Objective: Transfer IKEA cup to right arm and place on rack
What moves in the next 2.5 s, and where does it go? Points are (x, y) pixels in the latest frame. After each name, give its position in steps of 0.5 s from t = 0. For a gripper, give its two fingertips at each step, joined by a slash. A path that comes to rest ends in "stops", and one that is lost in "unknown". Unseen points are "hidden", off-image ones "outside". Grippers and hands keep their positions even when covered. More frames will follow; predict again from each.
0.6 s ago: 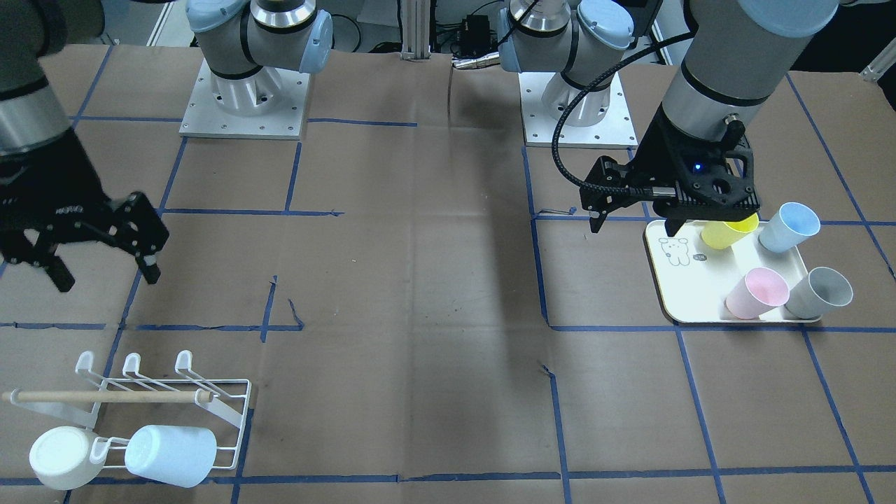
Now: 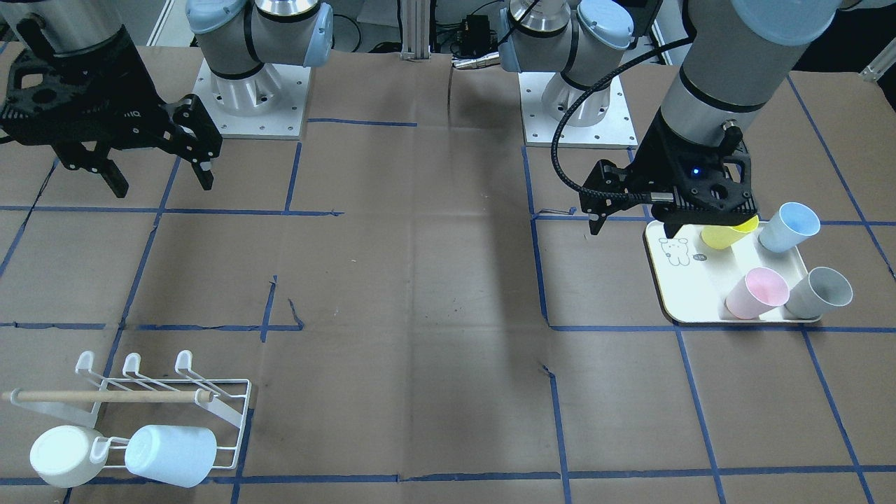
robot's right gripper: (208, 185)/(130, 192) (223, 168)/(147, 175) (234, 139)/(159, 148) (252, 136)/(178, 146) stops

